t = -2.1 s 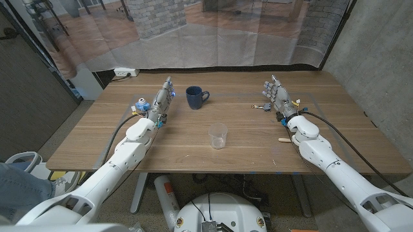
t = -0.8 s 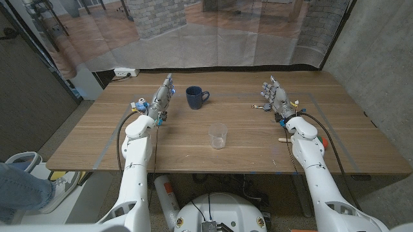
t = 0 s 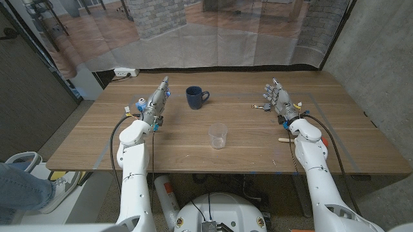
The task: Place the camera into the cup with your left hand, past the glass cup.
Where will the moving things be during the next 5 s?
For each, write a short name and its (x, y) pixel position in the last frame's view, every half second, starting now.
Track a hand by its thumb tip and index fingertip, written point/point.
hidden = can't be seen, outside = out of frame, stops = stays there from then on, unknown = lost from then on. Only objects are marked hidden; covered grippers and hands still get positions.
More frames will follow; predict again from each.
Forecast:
left robot hand: (167, 77)/(167, 81) (163, 79)/(163, 83) (159, 81)/(157, 85) (156, 82)/(153, 86) (154, 83)/(149, 86) (151, 83)/(144, 86) (147, 83)/(139, 87) (144, 84)/(134, 88) (142, 86)/(130, 89) (141, 88)/(127, 90) (141, 90)/(124, 91)

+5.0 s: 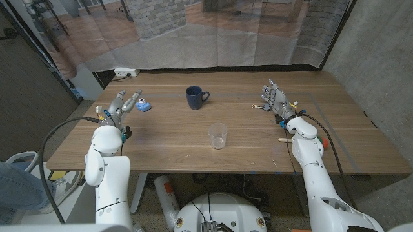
left robot hand: (141, 90)/(124, 91) (141, 90)/(123, 90) (143, 91)/(124, 90) (144, 92)/(123, 89) (143, 92)/(122, 88) (142, 91)/(121, 85) (142, 90)/(123, 82) (144, 90)/(125, 78) stops

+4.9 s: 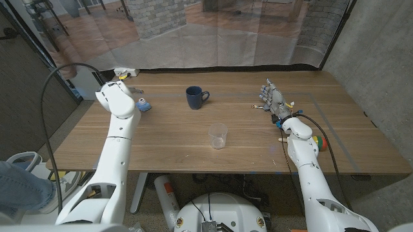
left robot hand: (143, 92)/(126, 77) (145, 92)/(129, 77) (150, 93)/(134, 79) (154, 95)/(139, 81) (157, 98)/(143, 85) (159, 101)/(145, 89) (159, 103)/(145, 91) (159, 105)/(146, 94) (158, 107)/(146, 96) (156, 108)/(146, 98) (153, 110)/(146, 100)

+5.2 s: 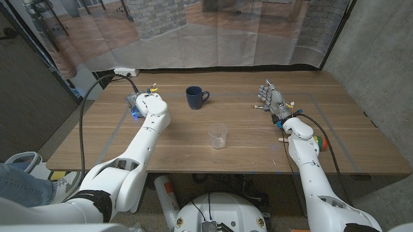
left robot hand: (152, 110)/(146, 101) (150, 110)/(145, 102) (148, 109)/(145, 101) (148, 107)/(146, 99) (148, 104)/(147, 97) (148, 102)/(148, 94) (149, 99)/(149, 92) (150, 96)/(153, 89) (153, 93)/(157, 87) (156, 91)/(161, 85) (159, 90)/(166, 84)
right robot hand: (267, 79)/(261, 86) (267, 79)/(261, 85) (266, 78)/(261, 85) (267, 78)/(262, 85) (269, 78)/(264, 84) (269, 78)/(264, 84) (271, 79)/(265, 84) (272, 78)/(266, 84) stops

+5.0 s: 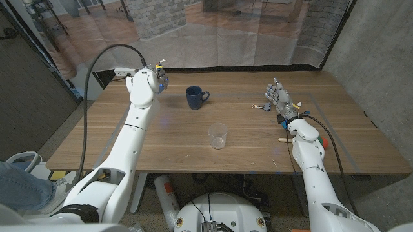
small blue toy camera: (159, 86) (163, 83) (168, 80) (174, 78) (180, 77) (187, 76) (191, 78) (194, 80) stops
left robot hand: (159, 90)/(166, 84) (163, 86)/(170, 81) (167, 83)/(175, 78) (173, 81)/(182, 76) (179, 80)/(189, 76) (185, 79)/(196, 75) (191, 80)/(200, 77) (195, 81)/(203, 79) stops

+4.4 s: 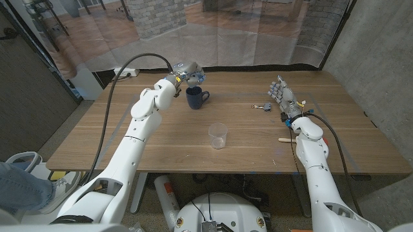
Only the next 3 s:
small blue toy camera: (194, 81) (194, 82) (195, 84) (195, 87) (195, 91) (194, 94) (194, 94)
left robot hand: (194, 81)/(203, 78) (195, 83)/(203, 79) (196, 84)/(204, 81) (199, 86)/(206, 81) (202, 88)/(207, 82) (205, 88)/(207, 81) (204, 81)/(204, 76)

